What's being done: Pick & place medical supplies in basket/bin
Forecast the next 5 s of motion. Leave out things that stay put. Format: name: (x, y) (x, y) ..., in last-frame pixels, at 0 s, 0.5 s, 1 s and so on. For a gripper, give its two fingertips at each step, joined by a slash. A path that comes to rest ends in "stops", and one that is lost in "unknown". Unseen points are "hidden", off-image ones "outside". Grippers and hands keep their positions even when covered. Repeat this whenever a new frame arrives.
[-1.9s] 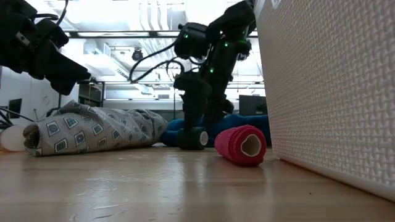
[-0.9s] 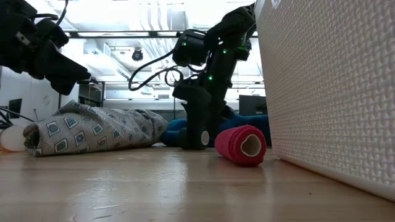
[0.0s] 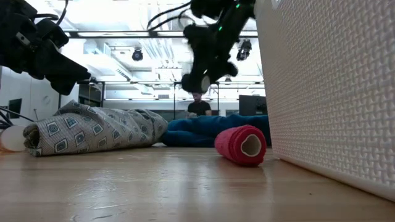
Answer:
dark green bandage roll: (196, 83) (230, 70) (264, 75) hidden hidden hidden hidden hidden hidden hidden hidden
robot's right gripper: (193, 97)/(201, 102) (229, 84)/(234, 88) (260, 89)/(265, 91) (286, 102)/(294, 104) (291, 108)/(300, 108) (289, 106)/(298, 107) (280, 97)/(289, 100) (281, 102)/(290, 104) (284, 99)/(294, 102) (291, 102)/(300, 104) (307, 100)/(309, 96)

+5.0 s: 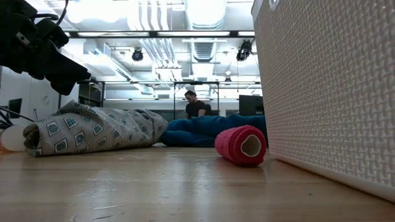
robot's right gripper: (307, 100)/(309, 96) (328, 116)/(329, 111) (325, 127)/(328, 121) (320, 125)/(324, 119) (307, 122)/(314, 118) (297, 131)/(306, 129) (296, 141)/(305, 139) (295, 143)/(304, 140) (292, 142)/(304, 140) (291, 129)/(302, 127) (285, 107)/(296, 109)

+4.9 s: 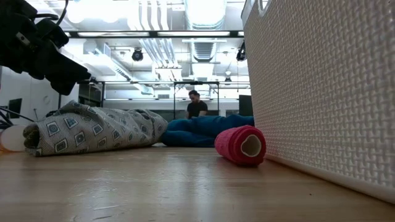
robot's left gripper: (89, 78)/(86, 75) (89, 78)/(86, 75) (89, 78)/(86, 75) (89, 78)/(86, 75) (89, 78)/(86, 75) (89, 78)/(86, 75) (89, 78)/(86, 75) (91, 68)/(88, 63) (88, 23)/(83, 17) (115, 1)/outside (125, 7)/outside
robot's right gripper: (287, 111)/(298, 111) (276, 103)/(286, 109) (275, 69)/(279, 78) (304, 20)/(300, 34) (312, 29)/(307, 43) stops

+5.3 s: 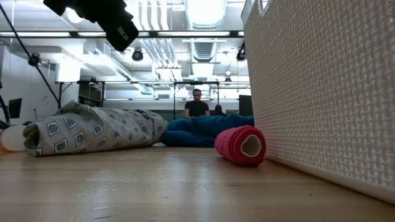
red bandage roll: (241, 145) (241, 145) (241, 145) (241, 145) (241, 145) (240, 145) (239, 146) (235, 145) (216, 139) (189, 124) (182, 121)
robot's left gripper: (132, 22)/(126, 14) (164, 6)/(158, 1) (217, 34)/(211, 25) (218, 55)/(200, 50) (206, 78)/(179, 77) (219, 103)/(197, 105) (240, 121)/(221, 125) (239, 142)/(218, 148) (213, 147)/(194, 147) (178, 117)/(162, 116) (180, 110)/(166, 109)

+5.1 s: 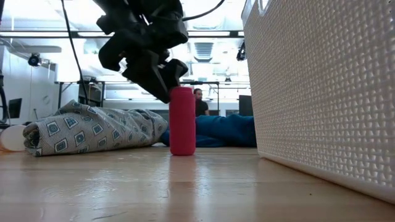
red bandage roll: (182, 121) (183, 121) (182, 121) (182, 121) (184, 116) (192, 93) (200, 69) (211, 53) (227, 49) (241, 44) (241, 39)
robot's left gripper: (181, 108)/(167, 107) (189, 100)/(176, 98) (187, 100)/(172, 93) (189, 104)/(172, 100) (189, 103)/(174, 100) (186, 103)/(178, 101) (198, 66)/(194, 63) (208, 29)/(208, 24) (223, 21)/(224, 16) (233, 33)/(234, 28) (234, 31)/(235, 27)

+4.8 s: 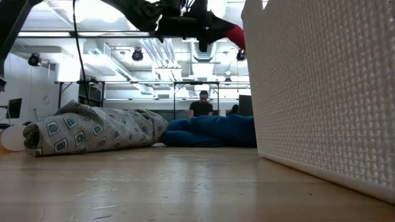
robot's right gripper: (313, 29)/(307, 42) (313, 29)/(307, 42) (310, 26)/(306, 41) (279, 31)/(281, 37) (261, 40)/(264, 47) (255, 45)/(259, 50) (246, 55)/(251, 60) stops

